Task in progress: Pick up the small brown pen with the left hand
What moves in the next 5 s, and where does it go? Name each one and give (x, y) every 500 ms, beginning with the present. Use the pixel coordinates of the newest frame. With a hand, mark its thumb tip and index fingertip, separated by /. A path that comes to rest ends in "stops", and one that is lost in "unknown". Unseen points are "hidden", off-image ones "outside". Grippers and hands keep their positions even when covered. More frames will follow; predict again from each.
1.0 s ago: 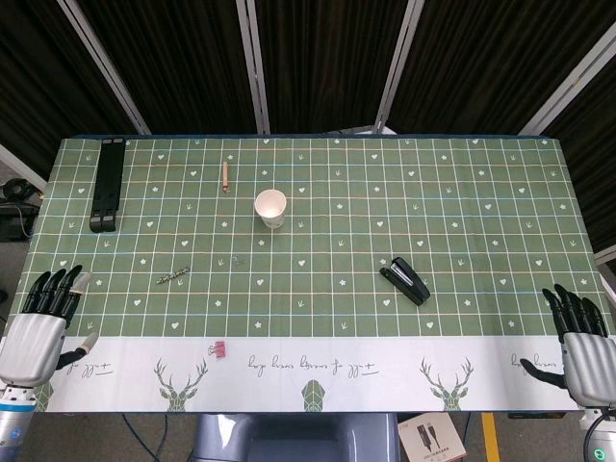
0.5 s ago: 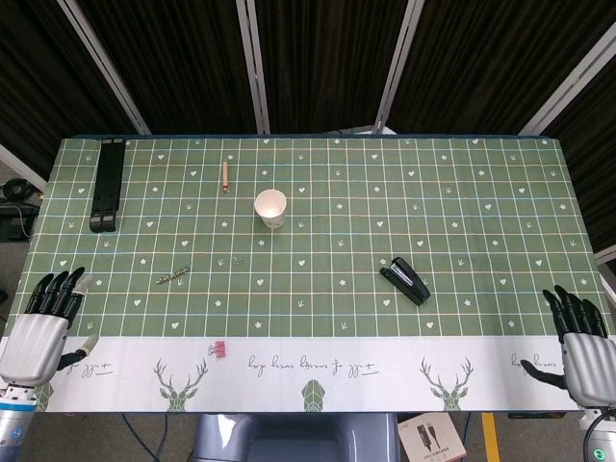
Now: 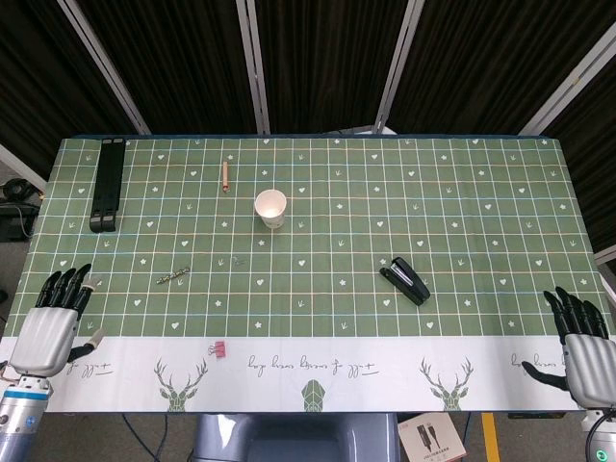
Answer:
small brown patterned pen: (173, 276) (173, 276) (173, 276) (173, 276) (173, 276) (173, 276) (173, 276) (172, 272) (175, 259) (175, 238) (190, 241)
left robot hand: (102, 330)/(100, 275) (116, 304)/(110, 270) (133, 290)/(127, 266) (140, 288)/(135, 264) (146, 288)/(141, 266) (154, 289)/(150, 269) (161, 287)/(158, 274) (161, 284)/(158, 274) (162, 269)/(160, 258) (168, 244)/(170, 234) (184, 245)/(189, 236)

